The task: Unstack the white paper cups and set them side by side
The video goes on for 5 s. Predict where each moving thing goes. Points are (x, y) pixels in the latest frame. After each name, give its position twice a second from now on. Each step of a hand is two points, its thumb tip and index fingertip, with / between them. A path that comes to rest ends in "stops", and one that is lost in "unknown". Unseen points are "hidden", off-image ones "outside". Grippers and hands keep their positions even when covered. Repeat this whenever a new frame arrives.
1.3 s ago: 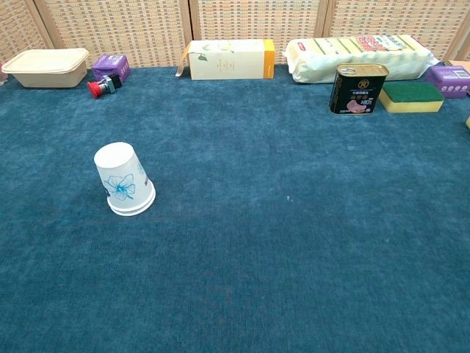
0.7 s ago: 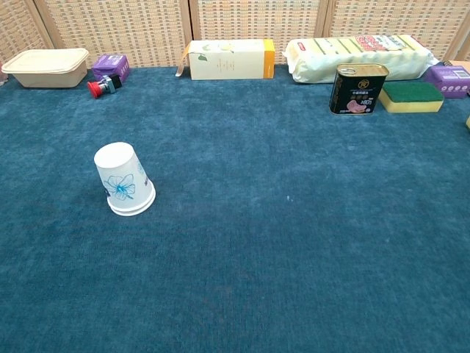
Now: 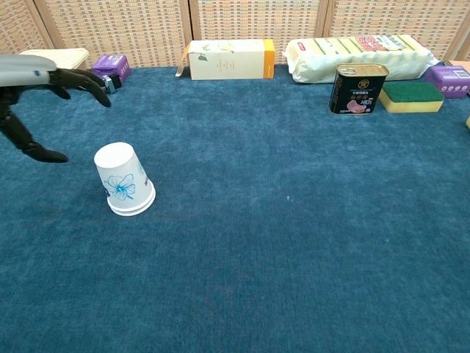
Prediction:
white paper cup with blue flower: (123, 177) (123, 177) (123, 177) (123, 177) (121, 173) (109, 139) (72, 108) (53, 140) (70, 167) (79, 172) (83, 174)
black and silver robot hand: (68, 160)/(109, 105) (99, 169)/(135, 122) (104, 172)/(135, 135) (108, 174)/(132, 145) (104, 168)/(127, 141) (87, 133)/(112, 104) (41, 98)/(70, 67) (25, 133)/(53, 105) (50, 163)/(73, 136) (47, 156)/(76, 105) outside

